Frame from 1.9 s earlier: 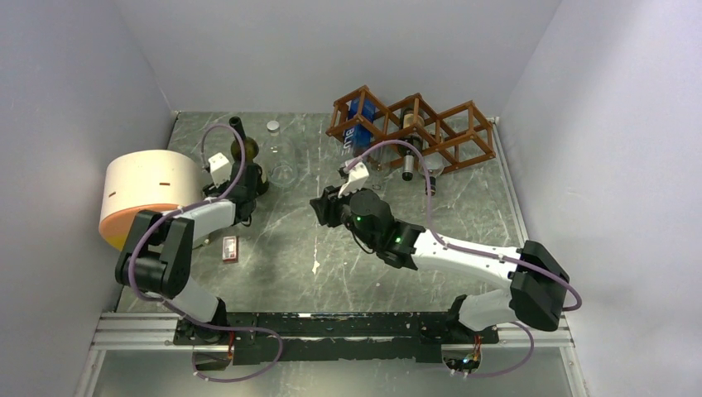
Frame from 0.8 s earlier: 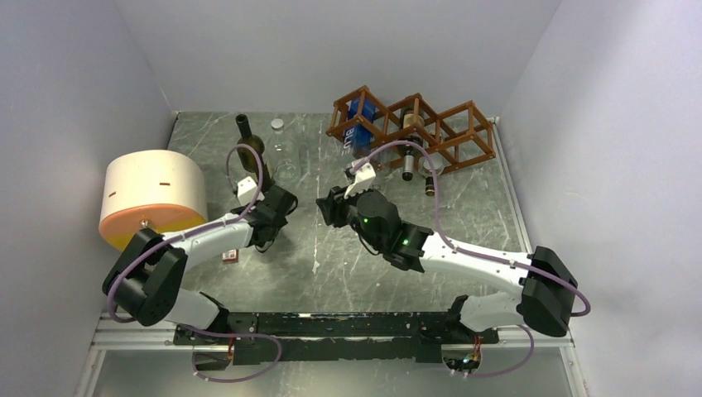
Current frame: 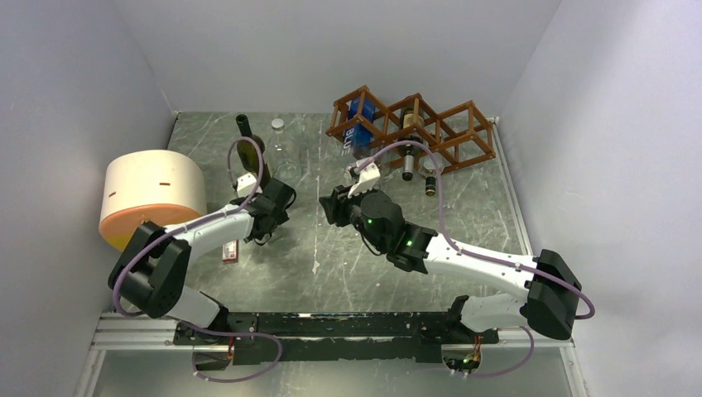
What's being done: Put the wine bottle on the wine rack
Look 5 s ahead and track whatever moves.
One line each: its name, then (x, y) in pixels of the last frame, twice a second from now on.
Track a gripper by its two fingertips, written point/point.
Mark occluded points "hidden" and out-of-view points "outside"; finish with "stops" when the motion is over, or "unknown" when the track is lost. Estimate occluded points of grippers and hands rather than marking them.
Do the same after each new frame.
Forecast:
square clear glass bottle: (251, 208) (255, 212) (259, 220) (266, 227) (282, 205) (324, 162) (340, 157) (347, 160) (350, 164) (352, 164) (358, 170)
robot's left gripper: (250, 231)/(275, 218) (252, 227)/(269, 219) (248, 230)/(267, 221) (267, 245)/(286, 241) (288, 214)/(303, 218) (305, 188)/(317, 200) (312, 179)/(322, 196) (318, 175)/(330, 194) (331, 182)/(342, 203) (349, 181)/(356, 197) (340, 166)/(348, 187)
robot's right gripper: (321, 197)/(333, 193) (322, 197)/(333, 193) (325, 197)/(336, 193) (328, 193)/(343, 188) (328, 179)/(351, 176) (332, 141)/(355, 147) (352, 116)/(370, 121) (358, 114)/(365, 115) (355, 127)/(363, 125) (356, 130)/(364, 128) (377, 141)/(400, 135)

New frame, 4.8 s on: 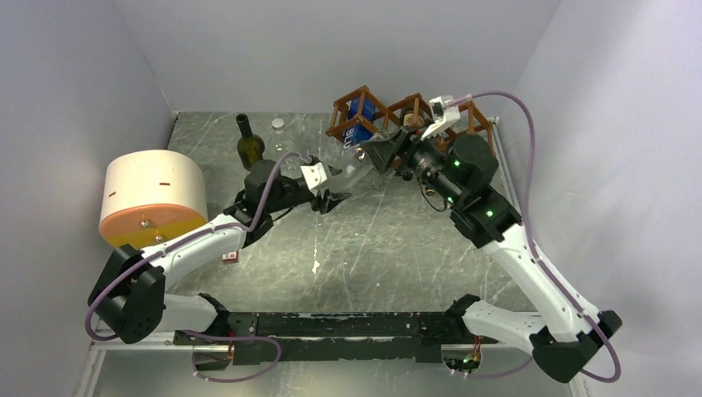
square clear glass bottle: (354, 171) (366, 169) (363, 168) (361, 170) (365, 160) (385, 156) (416, 166) (447, 175) (462, 175) (461, 167) (459, 161)
robot's left gripper: (343, 173)/(352, 194) (339, 152)/(344, 174) (348, 137)/(346, 156) (352, 141)/(348, 158) (355, 139)/(350, 166) (347, 138)/(350, 170) (299, 150)/(328, 174) (285, 167)/(314, 183) (290, 180)/(318, 194) (295, 183)/(322, 199) (297, 186)/(323, 202)
robot's right gripper: (363, 142)/(382, 137) (385, 147)/(411, 137) (366, 180)/(387, 165) (363, 191)/(383, 178) (368, 189)/(386, 179) (396, 166)/(419, 161) (429, 176)/(455, 176) (436, 191)/(461, 194) (461, 202)/(484, 209) (452, 189)/(473, 196) (445, 182)/(464, 190)

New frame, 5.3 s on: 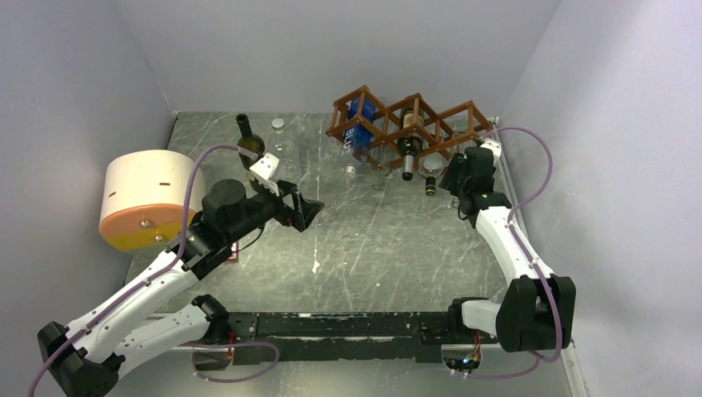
round clear bottle with silver cap: (284, 152) (284, 152) (284, 152) (284, 152) (284, 152) (284, 152) (284, 152) (284, 152) (284, 152) (284, 152) (292, 169)
robot's left gripper: (297, 186)/(323, 203) (298, 187)/(323, 204) (299, 187)/(324, 205) (298, 187)/(324, 203) (293, 186)/(322, 198) (287, 183)/(318, 193) (268, 166)/(298, 164) (226, 154)/(261, 148) (209, 160)/(245, 152) (221, 162)/(255, 154) (233, 168)/(266, 161)
robot's right gripper: (446, 178)/(465, 185) (447, 169)/(465, 175) (449, 162)/(468, 166) (450, 158)/(471, 161) (448, 151)/(479, 157) (444, 128)/(473, 136) (383, 143)/(409, 142) (296, 153)/(321, 143) (272, 140)/(291, 133) (273, 132)/(282, 128) (293, 160)/(303, 155)

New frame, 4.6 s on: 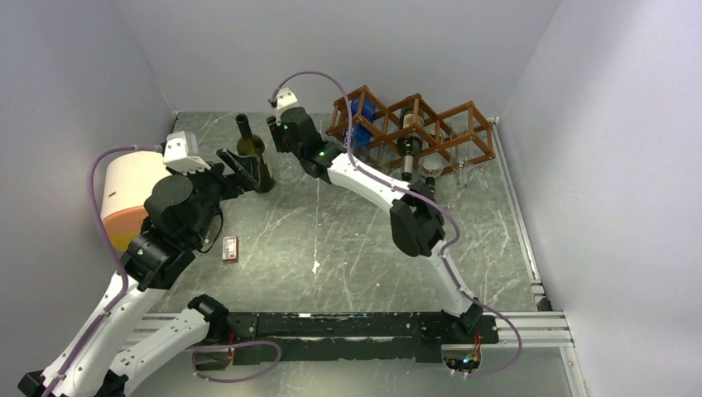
round clear bottle with silver cap: (284, 152) (295, 175) (308, 210) (320, 223) (327, 230) (326, 229) (323, 226) (321, 223) (318, 224) (322, 223) (324, 199)
robot's left gripper: (223, 163)/(257, 155) (236, 170)/(269, 163) (250, 186)/(280, 179) (277, 212)/(305, 208) (288, 201)/(313, 200) (301, 213)/(322, 213) (302, 213)/(321, 213) (302, 213)/(321, 214) (298, 211)/(317, 212) (287, 211)/(310, 211) (275, 193)/(299, 193)
robot's right gripper: (275, 135)/(285, 131) (300, 172)/(309, 167) (326, 229)/(336, 223) (347, 260)/(356, 255) (350, 274)/(358, 268) (352, 274)/(360, 268) (342, 266)/(354, 258) (337, 262)/(350, 253) (338, 260)/(346, 254) (348, 260)/(356, 254) (346, 242)/(355, 235)

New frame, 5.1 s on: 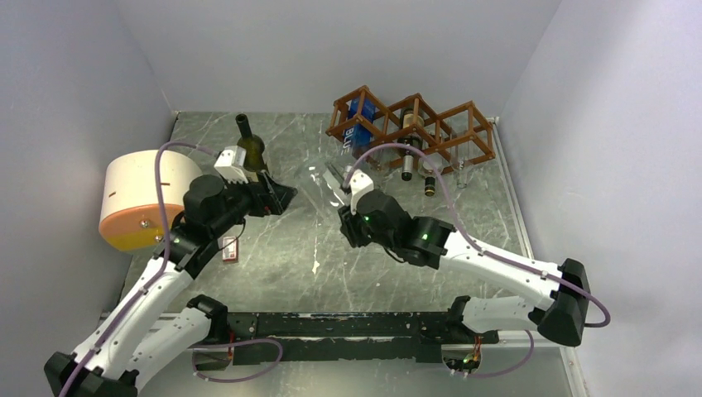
round clear bottle with silver cap: (325, 192) (344, 105) (381, 90) (392, 93) (392, 106) stops
robot's left gripper: (271, 189)/(296, 190) (258, 183)/(285, 184) (254, 186)/(281, 188) (257, 189)/(285, 193) (257, 193)/(285, 196) (258, 194)/(286, 197) (258, 195)/(286, 198) (251, 193)/(280, 194) (219, 162)/(253, 158) (190, 151)/(227, 146) (193, 160)/(229, 155)
robot's right gripper: (343, 227)/(352, 221) (350, 150)/(362, 146) (373, 124)/(383, 126) (375, 123)/(385, 126) (380, 133)/(390, 136) (377, 138)/(386, 142) (377, 125)/(395, 133) (383, 108)/(404, 114) (329, 122)/(351, 118) (261, 145)/(281, 133) (234, 138)/(250, 128)

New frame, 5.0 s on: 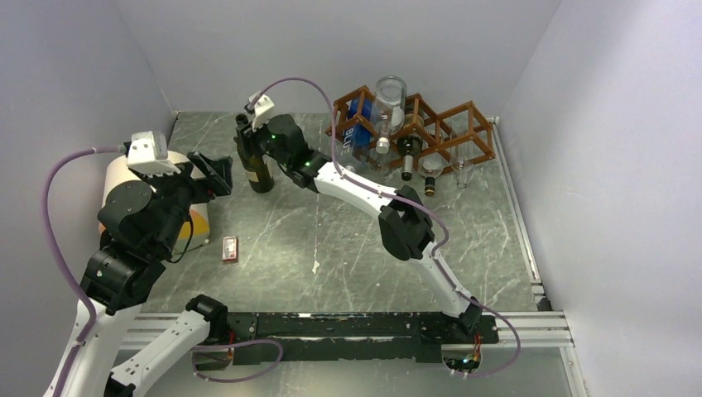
dark green wine bottle: (254, 158) (256, 160) (285, 169) (302, 176) (307, 193) (309, 211) (313, 213) (313, 192) (314, 154) (321, 134) (321, 144)
robot's left gripper: (193, 161)/(230, 156) (198, 166)/(234, 160) (223, 176)/(256, 175) (274, 197)/(297, 207) (297, 200)/(311, 218) (319, 213)/(321, 241) (327, 220)/(324, 249) (318, 183)/(326, 215) (300, 128)/(317, 158) (308, 97)/(317, 122) (316, 112)/(316, 133)
robot's right gripper: (235, 139)/(249, 129) (241, 139)/(249, 133) (271, 144)/(280, 138) (298, 140)/(307, 134) (298, 160)/(306, 153) (298, 183)/(303, 173) (304, 190)/(307, 179) (321, 192)/(334, 162) (348, 198)/(361, 164) (370, 181)/(391, 154) (350, 188)/(374, 169)

